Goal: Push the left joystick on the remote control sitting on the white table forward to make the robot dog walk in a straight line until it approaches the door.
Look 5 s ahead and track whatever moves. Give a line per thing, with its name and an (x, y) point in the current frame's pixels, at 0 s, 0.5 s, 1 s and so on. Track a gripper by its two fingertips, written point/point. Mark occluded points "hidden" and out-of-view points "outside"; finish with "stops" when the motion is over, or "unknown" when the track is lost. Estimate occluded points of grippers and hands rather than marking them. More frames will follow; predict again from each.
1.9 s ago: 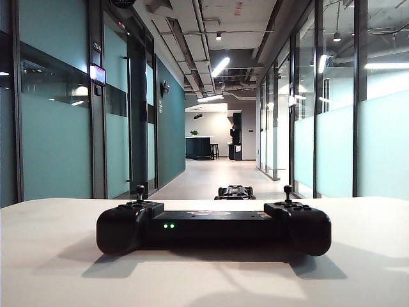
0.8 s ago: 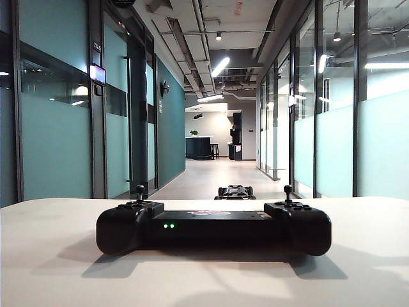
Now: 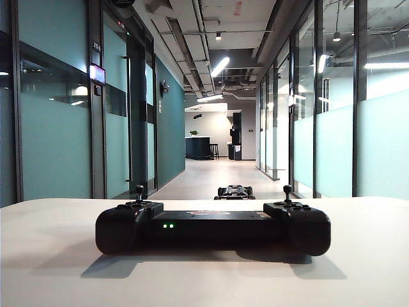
robot's left gripper: outside outside (55, 45)/(55, 45) (81, 57)/(81, 57) stops
robot's right gripper: outside outside (333, 60)/(333, 60) (286, 107)/(321, 119) (289, 168)/(339, 173) (279, 212)/(328, 215) (271, 226)/(320, 230) (268, 231)/(318, 236) (271, 229)/(320, 233) (269, 232)/(318, 235) (275, 246)/(314, 247)

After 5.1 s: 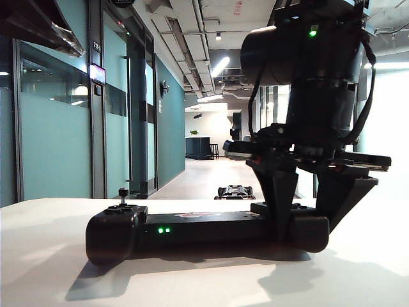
black remote control: (208, 230) (213, 224) (224, 225) stops
robot's left gripper: (84, 56)/(84, 56) (92, 64)/(92, 64) (128, 140)/(128, 140) (142, 175)/(142, 175) (168, 188)/(168, 188) (164, 195)/(164, 195) (169, 195)/(169, 195) (171, 198)/(171, 198) stops
robot's right gripper: (277, 246)/(313, 247) (289, 246)/(325, 248) (293, 247)/(330, 249) stops

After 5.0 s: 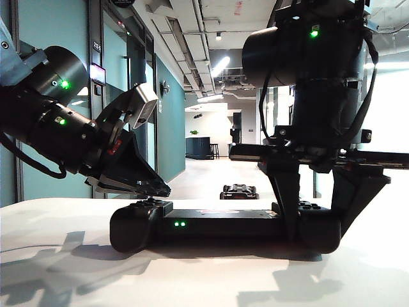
four-legged robot dog: (239, 193) (242, 190) (242, 185) (238, 179) (234, 175) stops
robot's left gripper: (174, 200)/(174, 200) (173, 199)/(173, 199) (169, 198)/(169, 198) (169, 198)/(169, 198) (178, 167)/(178, 167) (148, 51)/(148, 51) outside outside outside outside outside
robot's right gripper: (293, 247)/(330, 249) (293, 247)/(330, 249) (293, 246)/(330, 248) (293, 246)/(330, 248) (293, 246)/(330, 248) (295, 245)/(331, 246) (281, 248)/(340, 249) (274, 166)/(321, 170) (324, 44)/(324, 44) (312, 21)/(312, 21) (312, 25)/(312, 25)

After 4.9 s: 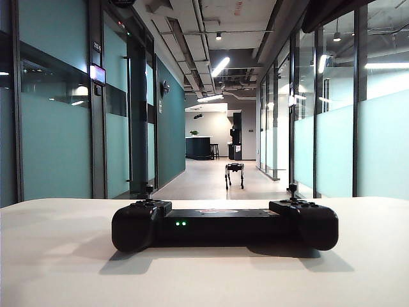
robot's right gripper: (312, 25)/(312, 25) (312, 25)/(312, 25) (312, 25)/(312, 25) (312, 25)/(312, 25) (333, 16)/(333, 16) outside outside outside outside outside outside

